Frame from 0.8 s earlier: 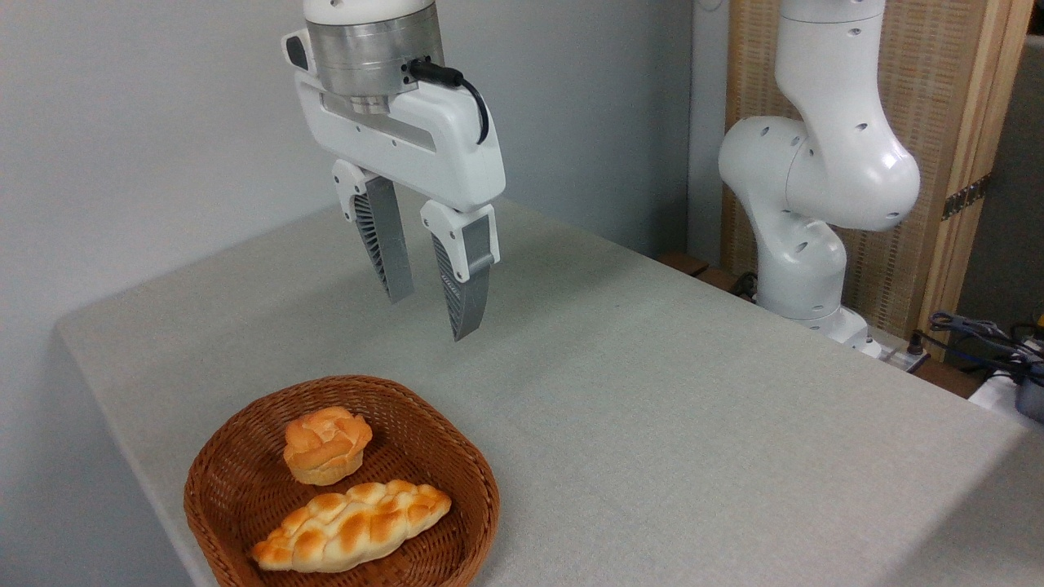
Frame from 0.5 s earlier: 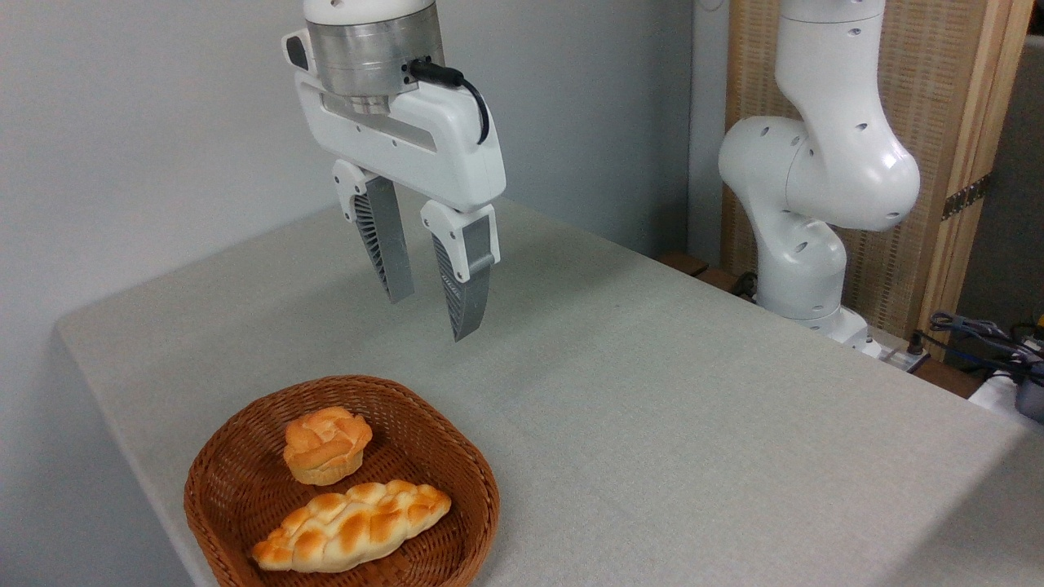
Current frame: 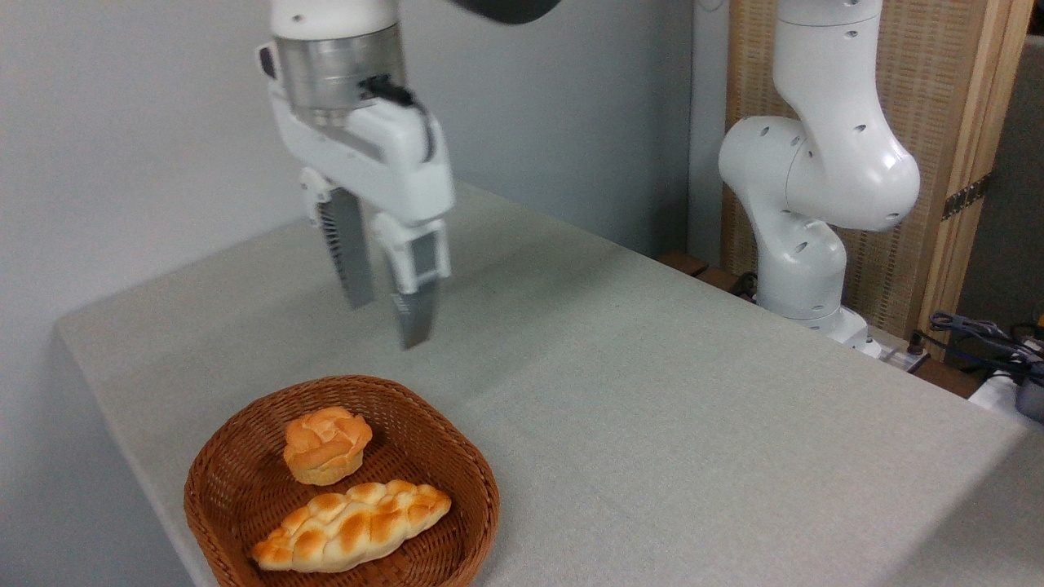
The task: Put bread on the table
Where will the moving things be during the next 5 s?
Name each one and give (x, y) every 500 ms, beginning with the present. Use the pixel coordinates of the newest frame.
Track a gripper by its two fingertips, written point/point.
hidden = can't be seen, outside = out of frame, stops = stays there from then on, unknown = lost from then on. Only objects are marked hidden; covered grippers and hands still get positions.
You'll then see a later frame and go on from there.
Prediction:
small round bread bun: (326, 445) (326, 445) (326, 445) (328, 447) (320, 438) (334, 414) (438, 362) (501, 364) (506, 373) stops
robot gripper: (414, 344)/(362, 305) (329, 422)/(310, 380) (321, 463)/(316, 416) (321, 463)/(323, 427) (314, 447)/(317, 419) (329, 417)/(331, 396) (433, 363)/(430, 343) (496, 365)/(494, 344) (492, 375)/(488, 340) (452, 332)/(417, 298) (437, 313)/(380, 276)

